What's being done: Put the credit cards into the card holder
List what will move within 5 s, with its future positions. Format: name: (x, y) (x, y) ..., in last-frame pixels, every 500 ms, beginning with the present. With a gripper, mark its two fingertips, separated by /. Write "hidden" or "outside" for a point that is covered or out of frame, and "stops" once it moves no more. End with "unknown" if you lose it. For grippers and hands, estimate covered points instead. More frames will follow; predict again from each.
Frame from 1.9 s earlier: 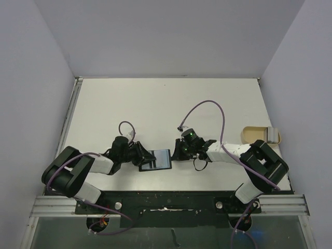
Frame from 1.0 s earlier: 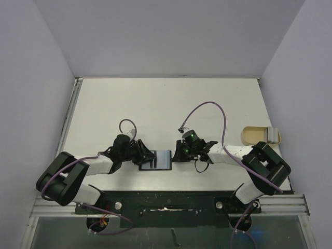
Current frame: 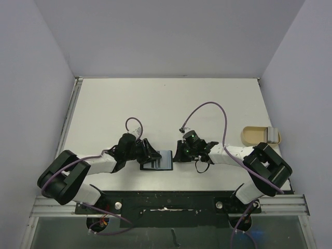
black card holder: (157, 161) (157, 161) (157, 160) (159, 159) (163, 157) (167, 156) (167, 156) (162, 159) (156, 163) stops
robot's left gripper: (158, 158)/(161, 157) (147, 154)/(152, 151) (138, 158)/(144, 155) (145, 159)/(149, 155) (154, 156)/(157, 152) (155, 155)/(158, 151) (155, 153)/(158, 150) (155, 154)/(157, 151) (151, 155)/(156, 152) (137, 158)/(144, 153) (140, 161)/(147, 155)

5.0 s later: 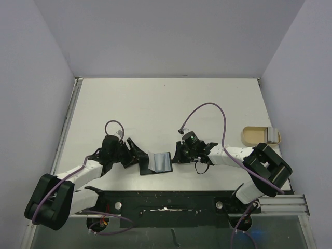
black card holder: (156, 163) (158, 162) (163, 163) (164, 162) stops
robot's left gripper: (140, 161)/(146, 155) (145, 157)/(149, 151) (154, 158)/(159, 154) (162, 159)/(164, 157) (161, 156)/(161, 156) (164, 157)/(164, 157) (163, 157)/(163, 157) (163, 159)/(164, 159) stops
robot's right gripper: (173, 161)/(174, 161) (173, 161)/(174, 161) (173, 161)/(174, 161) (173, 161)/(174, 161) (172, 155)/(174, 155) (172, 157)/(176, 157) (168, 157)/(172, 157) (167, 158)/(170, 158) (172, 156)/(174, 156) (174, 158)/(176, 158) (171, 159)/(172, 160)

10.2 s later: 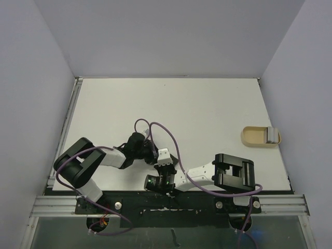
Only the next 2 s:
black card holder: (167, 163) hidden (174, 167) stops
robot's left gripper: (166, 160)/(166, 160) (166, 157)/(167, 157) (147, 145)/(154, 141) (135, 128)/(145, 128) (137, 139)/(146, 137)
robot's right gripper: (169, 165)/(169, 165) (169, 164)/(172, 163) (173, 159)/(185, 156) (186, 144)/(205, 145) (196, 147)/(212, 150)

